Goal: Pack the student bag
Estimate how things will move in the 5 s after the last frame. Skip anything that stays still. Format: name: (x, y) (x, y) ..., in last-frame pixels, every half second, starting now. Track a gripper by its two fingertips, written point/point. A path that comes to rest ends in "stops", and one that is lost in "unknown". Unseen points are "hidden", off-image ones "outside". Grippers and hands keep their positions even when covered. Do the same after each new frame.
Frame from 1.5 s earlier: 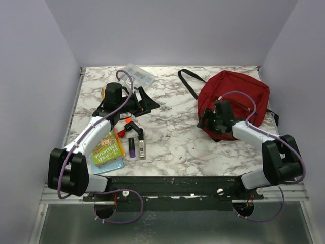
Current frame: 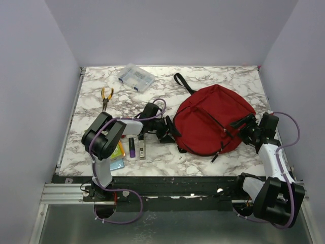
red backpack: (214, 120) (215, 120) (215, 120) (215, 120) (215, 120) (213, 120) (210, 119) (206, 117) (206, 116) (207, 117) (208, 118)
robot's left gripper: (176, 141)/(181, 136) (180, 139)/(181, 138) (182, 139)/(182, 138) (182, 138)/(182, 138) (182, 138)/(182, 138) (184, 140)/(184, 140) (184, 141)/(184, 141) stops
robot's right gripper: (230, 124)/(237, 133) (229, 125)/(234, 134) (226, 127)/(229, 135) (226, 131)/(229, 136) (228, 133)/(228, 133) (221, 119)/(221, 119) (200, 114)/(200, 114) (184, 106)/(184, 106) (187, 105)/(194, 107) (203, 121)/(210, 123) (199, 124)/(206, 127)

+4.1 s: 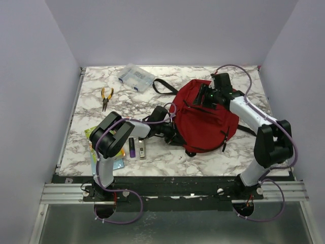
black and white stapler: (142, 144) (142, 144) (142, 144) (142, 144) (142, 144) (142, 144) (142, 144) (142, 144) (142, 144) (143, 143) (151, 140)
robot's left gripper: (186, 144)/(186, 144) (186, 144)/(186, 144) (184, 143)/(184, 143) (177, 135)/(187, 130) (166, 122)/(179, 118) (155, 111)/(170, 110) (141, 125)/(156, 122) (139, 146)/(151, 144) (139, 152)/(147, 151) (143, 153)/(146, 152) (151, 148)/(154, 148)
robot's right gripper: (193, 104)/(201, 106) (203, 124)/(210, 126) (198, 124)/(205, 127) (201, 115)/(209, 117) (201, 116)/(209, 118) (193, 122)/(201, 122) (196, 120)/(204, 120) (197, 119)/(205, 119) (197, 119)/(205, 119) (195, 121)/(203, 120) (184, 125)/(190, 126)

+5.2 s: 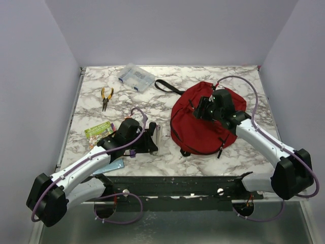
red backpack: (208, 118) (208, 118) (208, 118) (208, 118) (205, 117) (199, 122) (197, 122) (196, 124) stops
black and white stapler: (155, 138) (164, 137) (164, 140) (164, 140) (173, 137) (194, 127) (196, 130) (199, 130) (201, 127) (202, 123) (201, 121)
robot's left gripper: (155, 149)/(157, 149) (162, 148)/(165, 148) (162, 151)/(164, 151) (162, 151)/(164, 151) (171, 148)/(173, 147) (191, 137)/(193, 136) (194, 138)/(196, 137) (196, 137)/(198, 136) (200, 134)/(202, 133) (201, 124)/(202, 122) (201, 125)/(204, 121)
robot's right gripper: (194, 113)/(202, 114) (212, 116)/(218, 114) (202, 120)/(210, 117) (203, 112)/(207, 111) (204, 104)/(204, 104) (200, 109)/(200, 109) (198, 106)/(198, 106) (197, 109)/(197, 109) stops

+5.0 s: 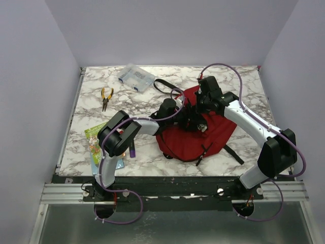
red backpack: (196, 125) (197, 126) (197, 126) (197, 126) (197, 126) (198, 126) (198, 126) (199, 125) (201, 125) stops
black and white stapler: (201, 121) (200, 124) (201, 124) (201, 124) (201, 124) (202, 123) (202, 123) hidden (208, 121) stops
robot's left gripper: (200, 126)/(204, 121) (194, 131)/(197, 128) (198, 131)/(201, 128) (195, 134)/(201, 130) (198, 133)/(202, 130) (199, 134)/(203, 131) (201, 131)/(203, 130) (205, 126)/(206, 125) (209, 128)/(212, 125) (203, 131)/(210, 126) (203, 132)/(206, 130)
robot's right gripper: (196, 110)/(196, 110) (198, 111)/(198, 111) (198, 111)/(198, 111) (198, 112)/(198, 112) (198, 112)/(198, 112) (197, 112)/(197, 112) (198, 112)/(198, 112) (196, 111)/(196, 111) (202, 110)/(202, 110) stops

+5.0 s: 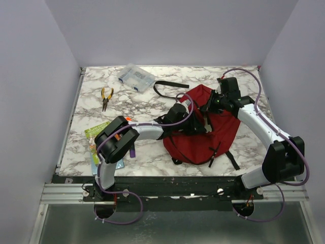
black and white stapler: (207, 121) (206, 122) (205, 122) (206, 124) (206, 125) (208, 125) (209, 128) stops
robot's left gripper: (202, 132)/(206, 130) (204, 131)/(207, 129) (198, 128)/(205, 125) (193, 126)/(199, 124) (198, 123)/(205, 120) (199, 122)/(199, 122) (201, 126)/(201, 126) (200, 127)/(200, 127) (200, 127)/(200, 127) (200, 128)/(200, 128) (199, 129)/(199, 129)
robot's right gripper: (202, 110)/(202, 110) (201, 110)/(201, 110) (202, 112)/(202, 112) (204, 114)/(204, 114) (205, 114)/(205, 114) (217, 113)/(218, 113) (205, 118)/(213, 119) (206, 126)/(208, 126) (206, 125)/(211, 127) (206, 128)/(214, 131) (206, 126)/(209, 125)

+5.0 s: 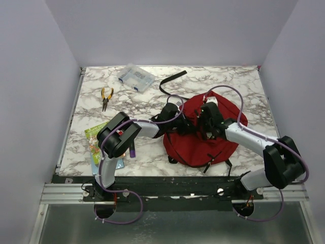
black and white stapler: (209, 128) (210, 126) (211, 126) (215, 121) (212, 125) (211, 126) (210, 127) stops
purple highlighter: (132, 147) (132, 147) (132, 147) (132, 147) (132, 147) (132, 147) (132, 147) (132, 147) hidden (189, 149) (204, 142)
robot's left gripper: (199, 130)/(199, 130) (198, 130)/(198, 130) (199, 130)/(199, 130) (206, 120)/(206, 120) (200, 130)/(200, 130) (178, 134)/(188, 131) (131, 150)/(146, 145) (131, 153)/(138, 151) (143, 153)/(146, 152) (186, 156)/(189, 156) (201, 146)/(204, 146)
robot's right gripper: (205, 125)/(208, 125) (201, 117)/(212, 116) (206, 119)/(217, 119) (222, 113)/(223, 113) (218, 120)/(218, 120) (213, 120)/(213, 120) (210, 120)/(210, 120) stops

